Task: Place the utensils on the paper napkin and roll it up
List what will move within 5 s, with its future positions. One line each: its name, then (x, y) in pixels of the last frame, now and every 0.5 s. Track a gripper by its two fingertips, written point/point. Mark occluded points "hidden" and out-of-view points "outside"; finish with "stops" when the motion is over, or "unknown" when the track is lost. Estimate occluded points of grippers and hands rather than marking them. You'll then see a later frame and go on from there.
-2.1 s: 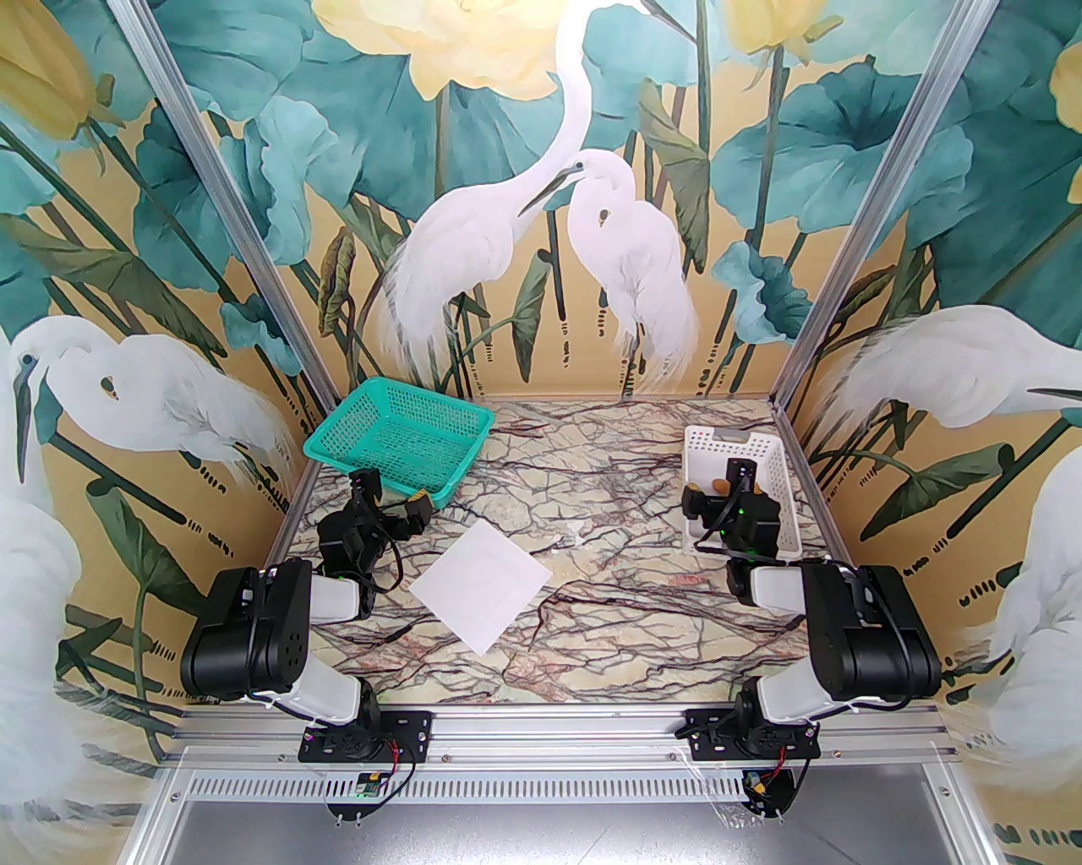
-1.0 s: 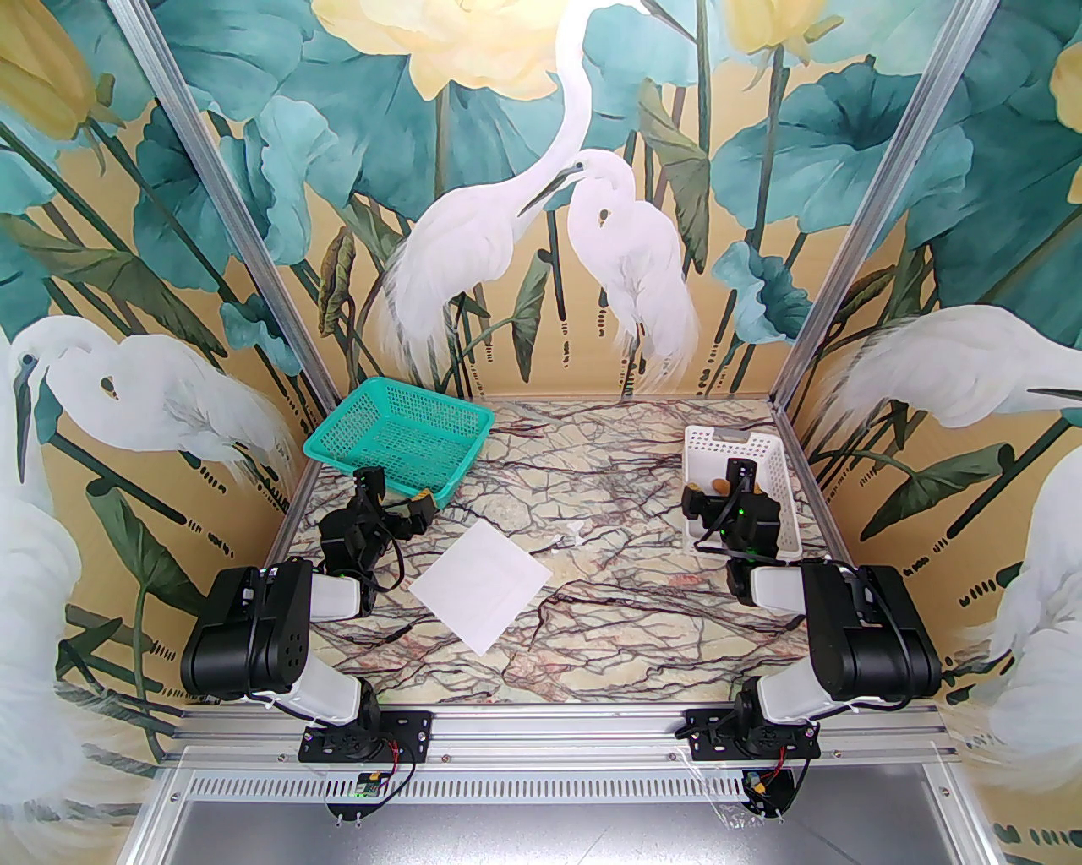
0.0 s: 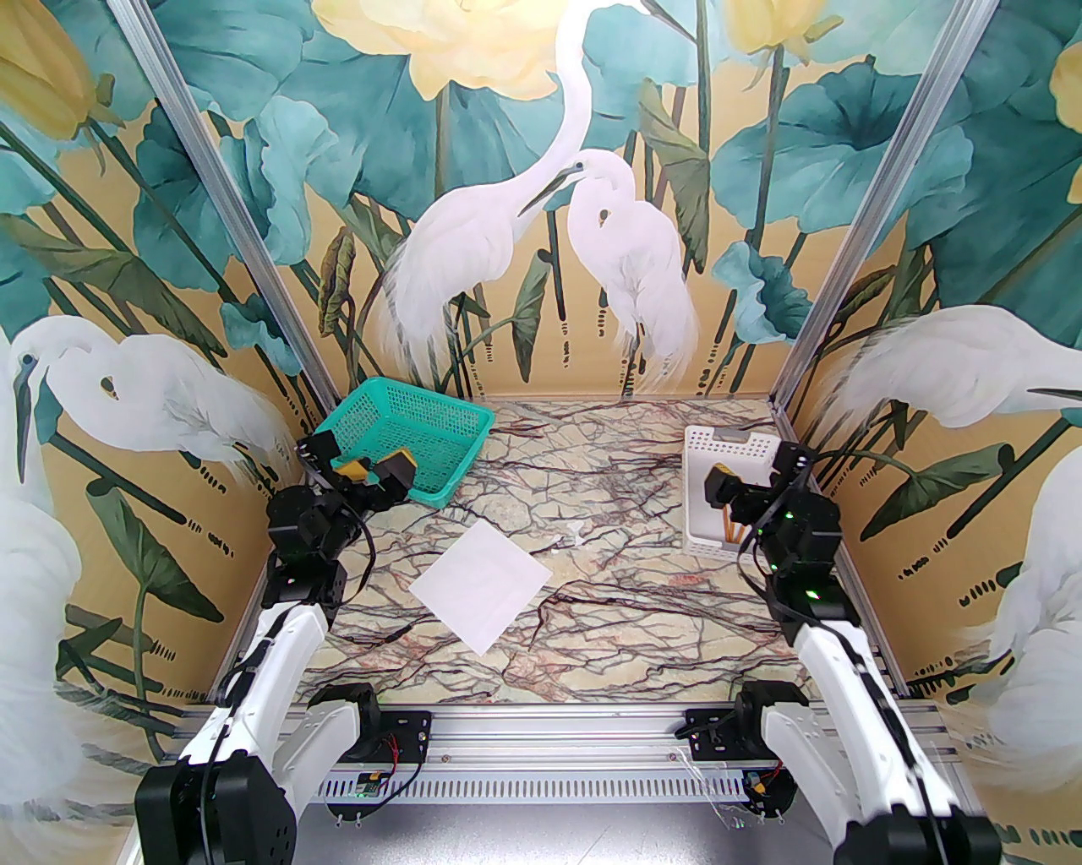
white paper napkin: (480, 586) (480, 586) (480, 586) (510, 580) (553, 571) stops
left gripper: (358, 461)/(406, 451) (434, 525)/(455, 519) (460, 571)/(471, 568) (492, 576)/(502, 573) (535, 566)/(544, 564) (548, 549)/(557, 548) (549, 500)/(559, 500) (505, 472)/(519, 482) (487, 484)/(517, 516) stops
right gripper: (717, 466)/(778, 475) (706, 499)/(759, 514) (703, 515)/(754, 532) (706, 518)/(756, 534) (709, 514)/(758, 529) (709, 508)/(756, 522) (707, 500)/(748, 511) (710, 489)/(741, 499) (717, 491)/(744, 498) (717, 498)/(742, 504) (717, 507)/(738, 511)

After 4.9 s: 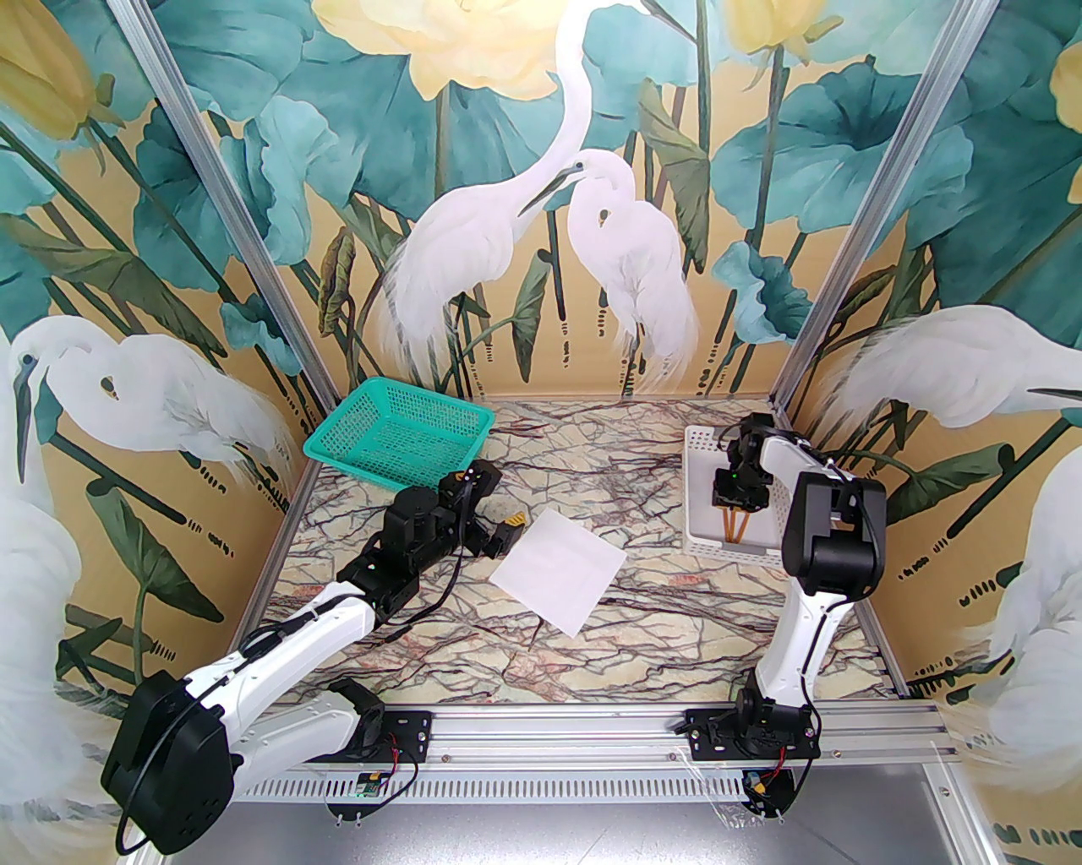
orange spoon: (724, 509) (724, 509) (724, 509) (724, 509) (720, 484) (679, 468) (618, 488) (596, 514) (575, 539) (561, 555) (560, 557)
left gripper: (494, 481)/(524, 515) (495, 481)/(526, 517) (497, 481)/(526, 519) (497, 483)/(526, 520) (496, 488)/(527, 532) (495, 498)/(527, 557) (501, 508)/(524, 573) (502, 512)/(523, 577) (503, 516)/(523, 582) stops
right gripper: (717, 507)/(739, 510) (717, 510)/(735, 514) (720, 512)/(732, 514) (720, 512)/(729, 514) (716, 487)/(725, 489) (676, 477)/(684, 478) (615, 497)/(624, 497) (593, 520)/(602, 520) (571, 542)/(580, 542) (557, 557)/(565, 557) (555, 559)/(563, 559)

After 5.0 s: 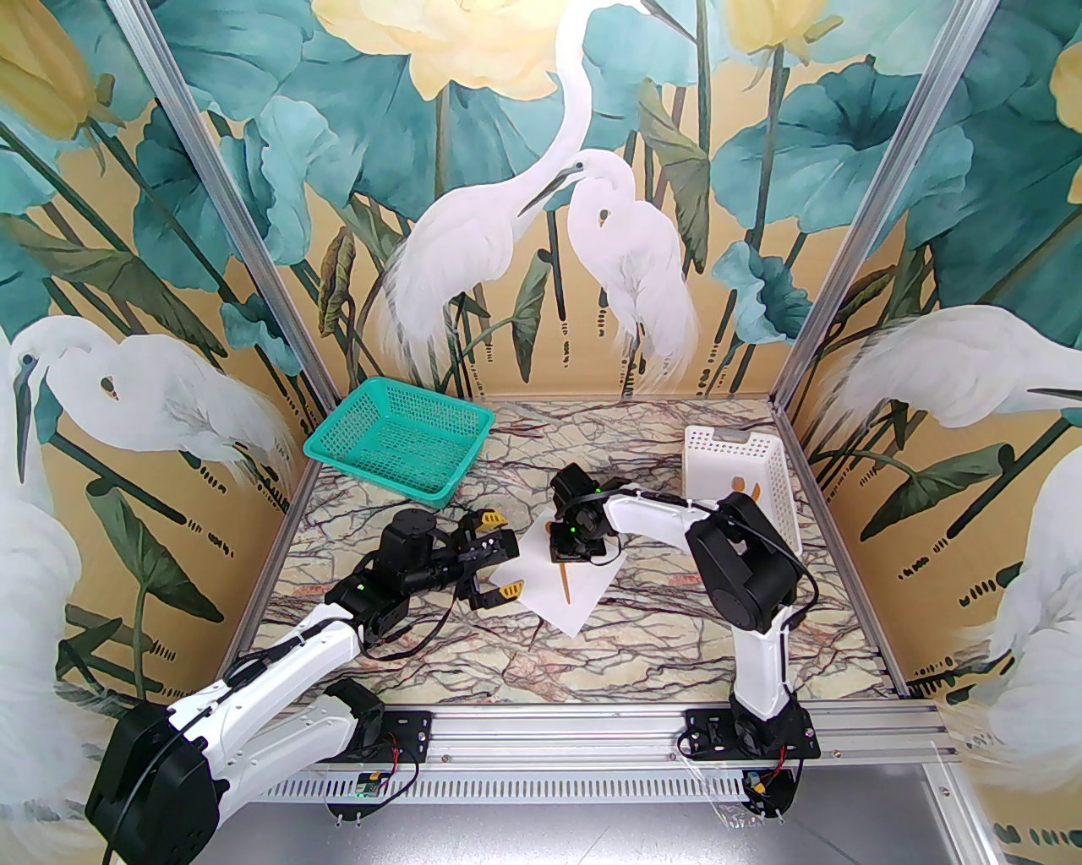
right gripper: (555, 559)/(563, 559) (552, 559)/(568, 559) (582, 543)/(601, 544) (633, 516)/(652, 518) (685, 489)/(703, 492) (706, 488)/(725, 492) (722, 494)/(741, 500) (724, 502)/(745, 508) (725, 506)/(746, 512) stops

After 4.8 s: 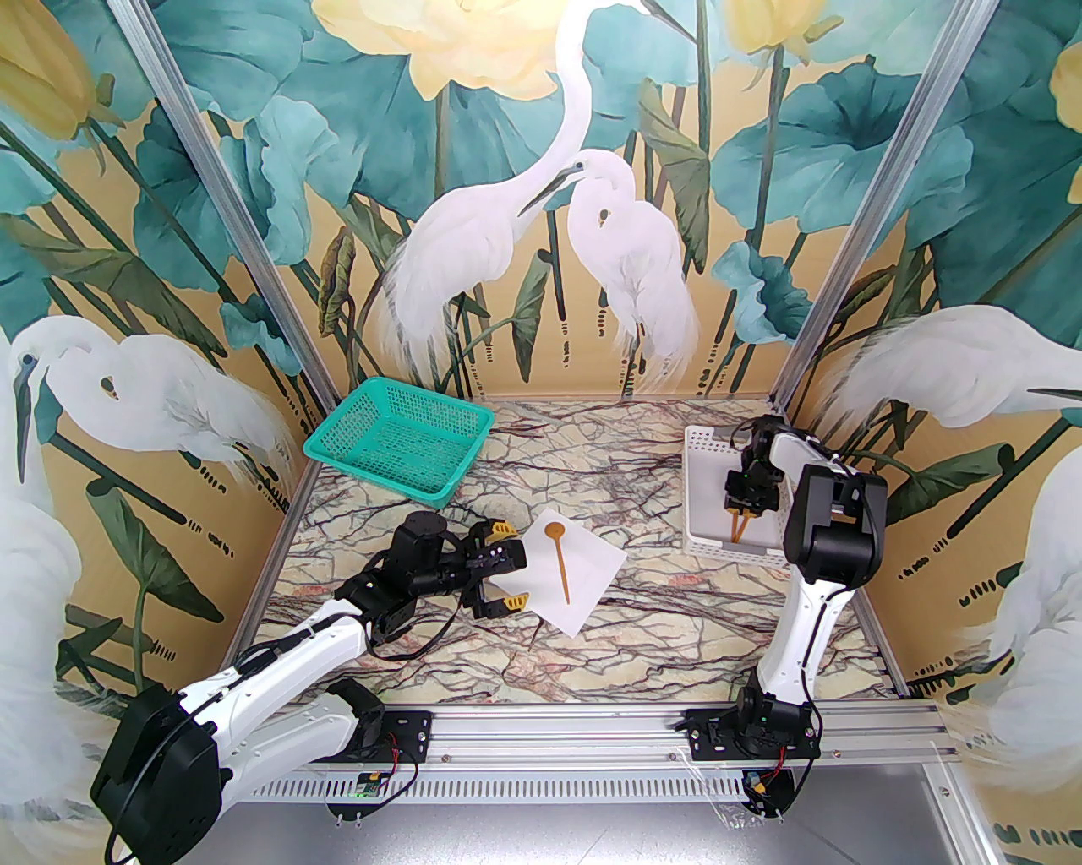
orange fork: (735, 507) (738, 506) (733, 494) (718, 467) (683, 474) (634, 505) (586, 536) (568, 550) (566, 556) stops
right gripper: (732, 510)/(741, 512) (734, 508)/(743, 510) (729, 497)/(737, 499) (713, 473)/(721, 474) (678, 481)/(686, 482) (630, 510)/(639, 511) (582, 539)/(591, 539) (565, 554)/(573, 554) stops

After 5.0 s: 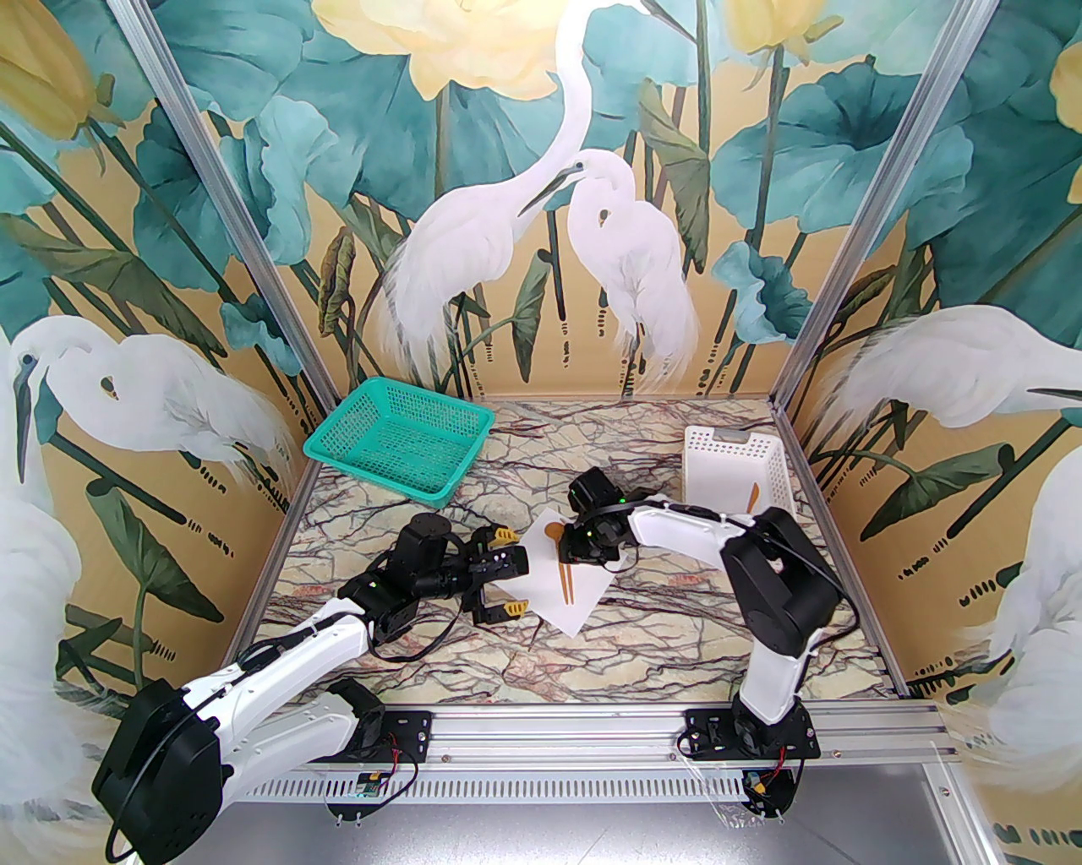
orange knife: (747, 512) (747, 512) (747, 512) (747, 512) (747, 512) (747, 512) (747, 512) (747, 512) (748, 512) (749, 510) (748, 488)
left gripper: (517, 536)/(529, 603) (519, 536)/(529, 605) (517, 527)/(535, 583) (515, 518)/(541, 562) (514, 514)/(544, 551) stops
right gripper: (561, 559)/(576, 559) (566, 536)/(583, 536) (629, 521)/(647, 524) (692, 506)/(710, 513) (727, 501)/(746, 510) (731, 509)/(750, 517) (733, 516)/(753, 523) (736, 520)/(753, 525) (740, 521)/(751, 525) (741, 519)/(750, 522) (741, 497)/(749, 500)

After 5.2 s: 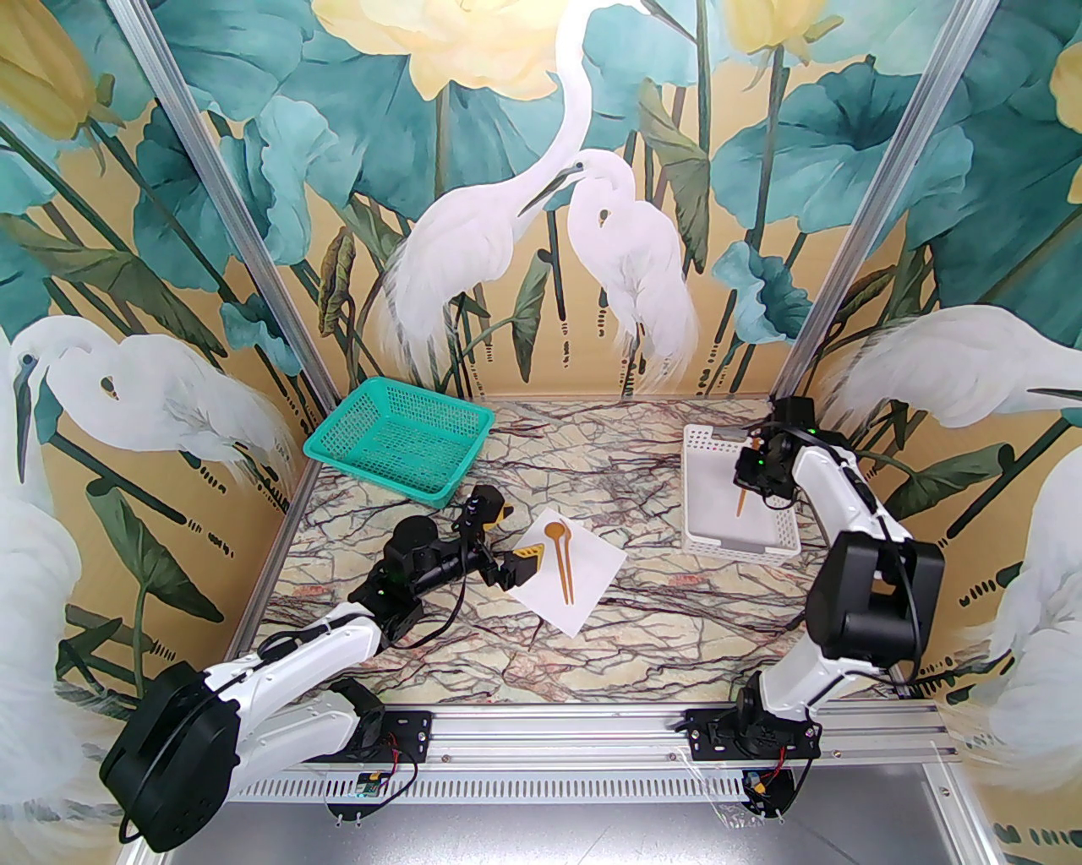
orange knife: (747, 475) (677, 463) (614, 495) (584, 526) (562, 553) (552, 564) stops
left gripper: (512, 510)/(543, 547) (488, 493)/(527, 528) (462, 521)/(504, 532) (452, 532)/(495, 536) (447, 536)/(490, 539) (444, 537)/(488, 541) (442, 537)/(487, 541) (441, 537)/(487, 541) (454, 540)/(496, 551) (487, 548)/(519, 578) (519, 556)/(543, 605)
right gripper: (741, 483)/(749, 487) (673, 485)/(681, 485) (613, 519)/(622, 517) (583, 546)/(592, 544) (560, 570)/(569, 568) (550, 581)/(559, 579) (548, 581)/(557, 579) (545, 580)/(559, 579) (555, 572)/(573, 571) (585, 553)/(603, 554) (615, 534)/(632, 537)

